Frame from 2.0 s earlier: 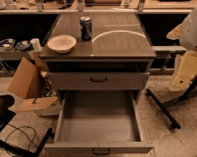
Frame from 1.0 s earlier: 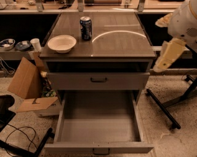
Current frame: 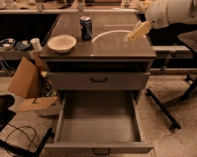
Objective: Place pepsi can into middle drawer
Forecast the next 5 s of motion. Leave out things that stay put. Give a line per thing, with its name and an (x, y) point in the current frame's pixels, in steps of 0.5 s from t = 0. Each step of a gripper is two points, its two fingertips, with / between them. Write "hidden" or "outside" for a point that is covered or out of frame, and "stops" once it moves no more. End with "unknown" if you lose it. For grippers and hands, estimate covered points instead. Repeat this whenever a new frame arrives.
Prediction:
robot gripper with yellow fingers: (125, 40)/(137, 5) (119, 34)/(133, 0) (118, 34)/(131, 1) (103, 29)/(119, 3) (90, 28)/(107, 10) (84, 28)/(100, 14) (81, 27)/(91, 19) (83, 26)/(90, 20) stops

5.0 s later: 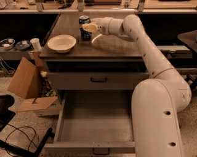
blue pepsi can: (85, 28) (86, 27) (87, 27) (87, 28) (87, 28) (86, 28) (84, 28) (85, 26) (86, 20) (97, 8) (106, 8)
robot gripper with yellow fingers: (82, 26)/(89, 20) (82, 26)/(90, 20) (80, 29)/(94, 17) (76, 30)/(95, 14) (74, 29)/(91, 13) (74, 26)/(87, 14) (76, 23)/(83, 16) (76, 21)/(83, 14) (77, 15)/(83, 6) (88, 4)/(95, 2) (97, 1)/(104, 0)

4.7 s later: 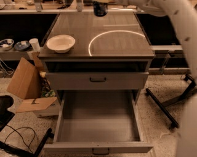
blue pepsi can: (100, 4) (110, 11) (114, 34) (115, 66) (110, 85) (106, 91) (99, 100) (92, 108) (89, 111) (89, 110) (82, 111)
robot gripper with yellow fingers: (92, 0)/(99, 0) (100, 2)/(107, 0) (104, 26)/(112, 21) (107, 60)/(115, 53) (104, 80)/(112, 72) (99, 86)/(107, 79) (92, 97)/(99, 89) (85, 106)/(92, 98) (82, 109)/(89, 101) (82, 108)/(89, 100) (81, 113)/(94, 97)

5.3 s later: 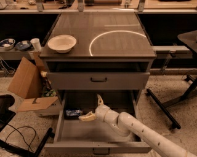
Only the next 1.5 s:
robot gripper with yellow fingers: (79, 118)/(98, 95) (79, 118)/(97, 95) (81, 127)/(95, 101) (83, 136)/(95, 108)

